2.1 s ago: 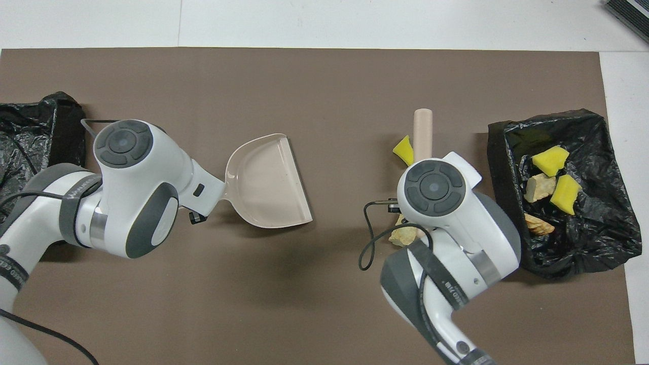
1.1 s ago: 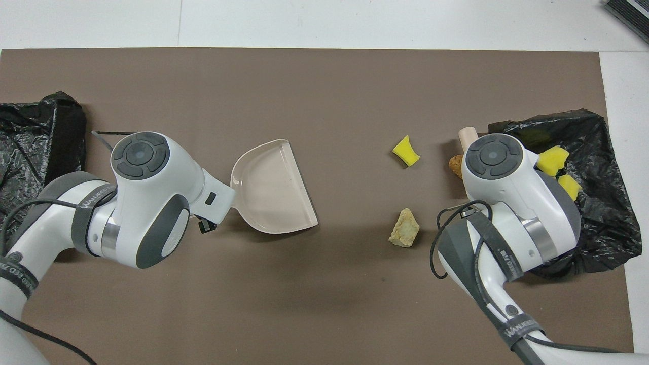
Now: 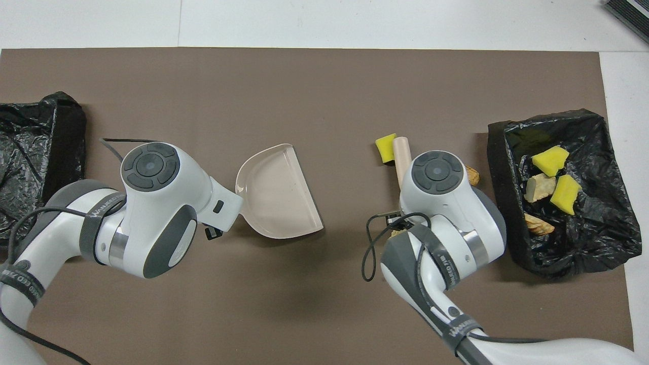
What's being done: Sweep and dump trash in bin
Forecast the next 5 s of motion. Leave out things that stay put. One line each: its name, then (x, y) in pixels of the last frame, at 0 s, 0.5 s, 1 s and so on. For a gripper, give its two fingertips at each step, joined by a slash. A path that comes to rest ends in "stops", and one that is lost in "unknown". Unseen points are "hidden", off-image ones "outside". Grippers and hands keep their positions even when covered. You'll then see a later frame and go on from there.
beige hand brush: (414, 203) (409, 197) (483, 201) (497, 205) (467, 210) (417, 207) (357, 194) (366, 166) (373, 158) (344, 181) (326, 201)
yellow sponge piece: (386, 148) (361, 153) (361, 153) (361, 153) (361, 153) (360, 151) (340, 139) (336, 134) (337, 134) (315, 152) (281, 176)
brown nugget: (463, 172) hidden (460, 173) (460, 173) (440, 180) (398, 177) (338, 161) (318, 156) (316, 155) (305, 169) (279, 201)
robot's right gripper: (420, 226)/(409, 227) (416, 224)/(405, 225) (491, 224)/(479, 223) (505, 233)/(492, 233) (490, 234)/(478, 236) (427, 237)/(416, 238) (359, 217)/(348, 217) (369, 198)/(358, 198) (389, 178)/(379, 181) (359, 201)/(349, 205) (326, 227)/(316, 231)

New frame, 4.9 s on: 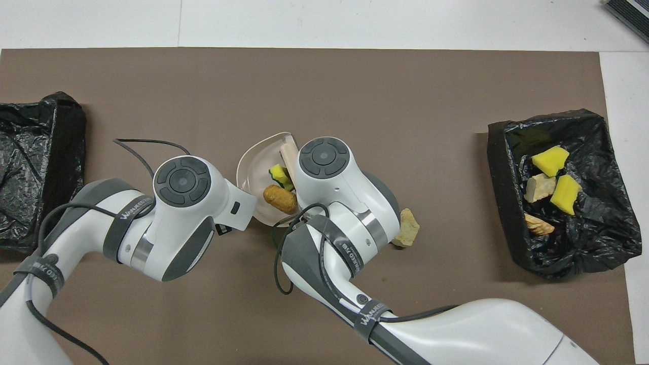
beige dustpan: (269, 186) (268, 186) (274, 199) (282, 219) (280, 222) (277, 218) (263, 207) (208, 187) (136, 162) (61, 160) (0, 168)
beige hand brush: (313, 201) (377, 201) (430, 216) (428, 246) (362, 262) (316, 268) (316, 263) (312, 281) (301, 313) (298, 323) (298, 320)
yellow sponge piece: (281, 175) (281, 178) (287, 192) (294, 212) (293, 215) (291, 210) (277, 200) (223, 179) (149, 155) hidden hidden
brown nugget: (280, 199) (274, 208) (277, 225) (284, 245) (283, 248) (280, 244) (264, 233) (207, 215) (130, 192) hidden hidden
pale bread chunk: (405, 229) (405, 229) (405, 229) (388, 231) (341, 239) (317, 240) (295, 232) (239, 214) (164, 192) (76, 187) (0, 191)
robot's left gripper: (221, 211)/(216, 199) (217, 202)/(214, 190) (226, 217)/(224, 204) (232, 234)/(230, 221) (229, 237)/(227, 224) (229, 234)/(227, 221) (219, 223)/(217, 210) (166, 193)/(165, 180) (73, 165)/(73, 151) outside outside
robot's right gripper: (326, 227)/(316, 231) (378, 219)/(367, 222) (444, 242)/(433, 243) (446, 279)/(435, 279) (372, 293)/(361, 294) (319, 310)/(308, 311) (323, 297)/(310, 298) (326, 330)/(314, 332) outside (305, 359)/(294, 360) (311, 348)/(291, 350)

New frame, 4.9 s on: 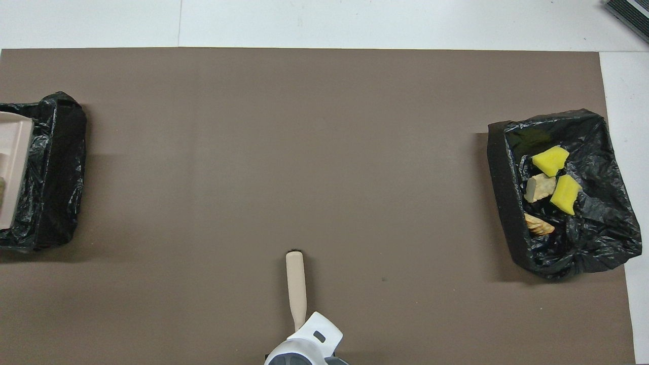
beige dustpan: (0, 168) (0, 165) hidden hidden hidden hidden hidden (117, 134) (217, 137) (279, 150) (281, 152)
pale bread chunk: (0, 191) hidden (31, 188) (31, 188) (31, 188) (31, 188) (31, 188) (31, 188) hidden (31, 188) (31, 188)
robot's left gripper: outside outside outside outside outside outside outside (76, 184)/(62, 177) (206, 181)/(192, 179) (290, 194)/(278, 195) (275, 166)/(241, 173)
robot's right gripper: (309, 351)/(295, 353) (333, 286)/(293, 281) (440, 187)/(401, 173) (576, 153)/(523, 143) (632, 148)/(570, 141) (640, 153)/(576, 146) (632, 188)/(566, 184) (630, 206)/(565, 200) (630, 198)/(565, 192) (628, 197)/(564, 191) (634, 198)/(570, 190)

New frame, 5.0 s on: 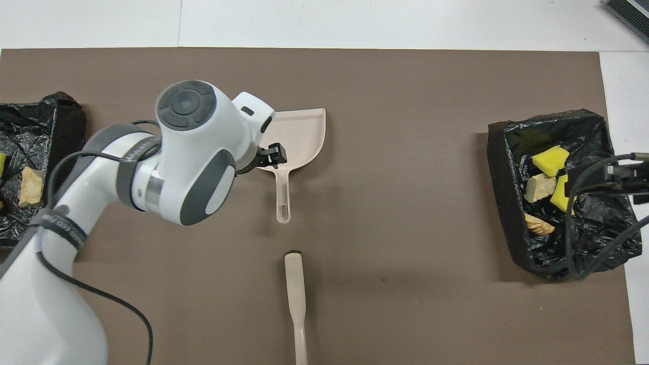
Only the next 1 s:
robot's left gripper: (271, 162)/(234, 170) (163, 145)/(116, 150) (92, 166)/(37, 165)

